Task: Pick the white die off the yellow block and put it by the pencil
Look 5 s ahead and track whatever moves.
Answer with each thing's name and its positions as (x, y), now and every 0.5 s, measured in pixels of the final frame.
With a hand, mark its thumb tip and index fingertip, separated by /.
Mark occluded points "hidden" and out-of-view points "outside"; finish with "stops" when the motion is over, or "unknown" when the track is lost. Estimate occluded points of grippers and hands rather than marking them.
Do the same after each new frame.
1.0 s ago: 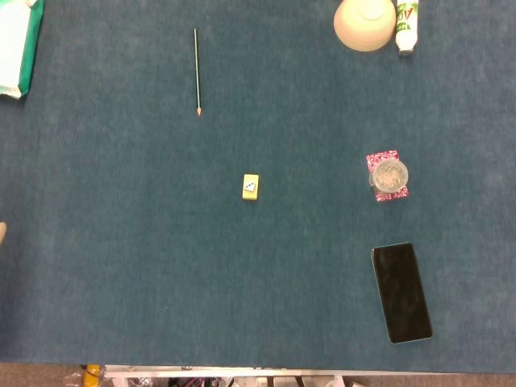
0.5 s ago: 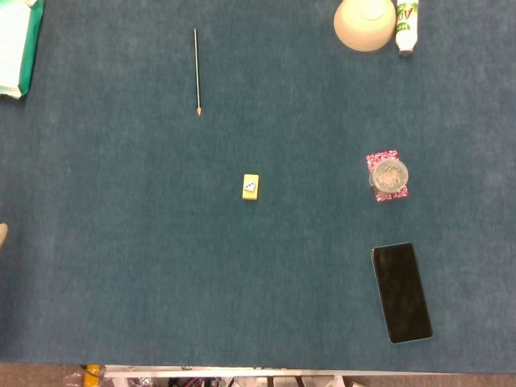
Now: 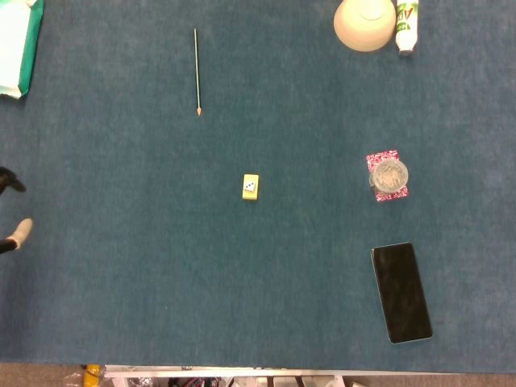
left robot hand: (29, 220)/(23, 189) (101, 222)/(105, 179) (179, 231)/(191, 190) (222, 242)/(239, 206) (240, 222)/(254, 190) (247, 211)/(260, 182) (250, 203)/(259, 178) (249, 198)/(255, 177) (251, 197)/(256, 177) (253, 196)/(256, 178) (247, 193)/(250, 178)
right robot hand: outside outside (508, 138)/(507, 107) (514, 127)/(514, 94) outside outside outside outside outside outside outside

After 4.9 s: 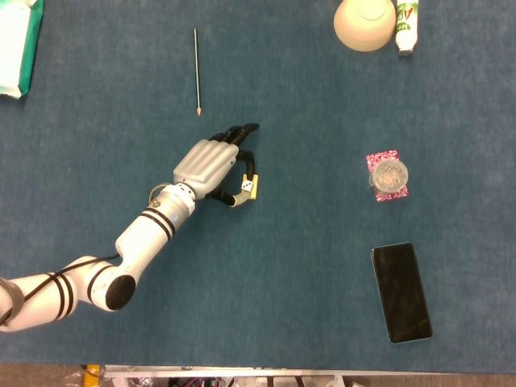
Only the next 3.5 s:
white die: (247, 185) (246, 186) (201, 161) (167, 161) (168, 128) (200, 72) (215, 51) (217, 52)
left robot hand: (248, 193)/(250, 178) (247, 193)/(250, 179) (203, 168)/(203, 153) (169, 168)/(167, 153) (155, 152)/(156, 125) (126, 167)/(124, 140) (103, 174)/(99, 155) (75, 172)/(71, 158)

